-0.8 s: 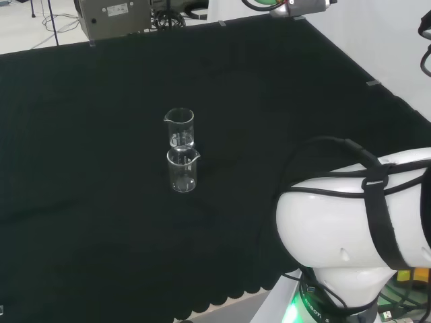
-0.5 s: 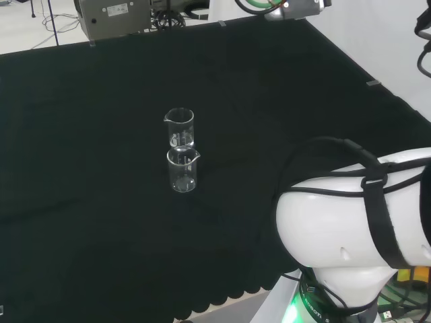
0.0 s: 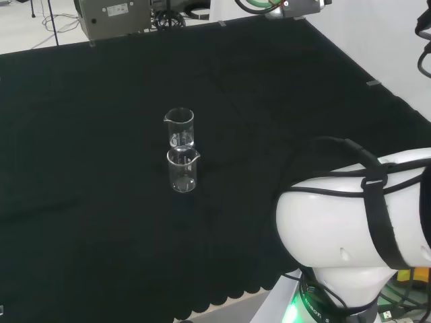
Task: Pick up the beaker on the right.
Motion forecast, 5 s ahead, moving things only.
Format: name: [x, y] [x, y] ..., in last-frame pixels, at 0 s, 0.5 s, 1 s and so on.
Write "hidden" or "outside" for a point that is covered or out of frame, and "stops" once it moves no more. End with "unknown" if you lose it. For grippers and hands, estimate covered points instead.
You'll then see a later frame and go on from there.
robot's hand: outside outside outside [207, 27] [202, 42] [207, 73] [192, 112] [187, 114] [181, 113] [182, 119] [179, 123]

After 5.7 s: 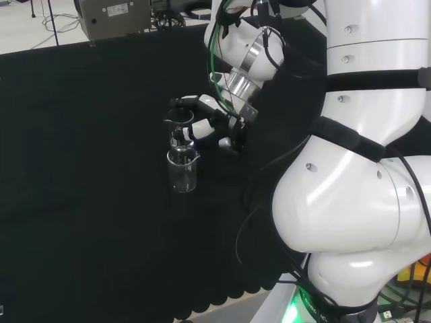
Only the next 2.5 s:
glass beaker with clear liquid: [181, 128] [181, 128] [181, 128] [182, 125] [185, 121] [191, 102]
robot's hand: [175, 121] [171, 123] [171, 125] [175, 124] [179, 117] [183, 98]

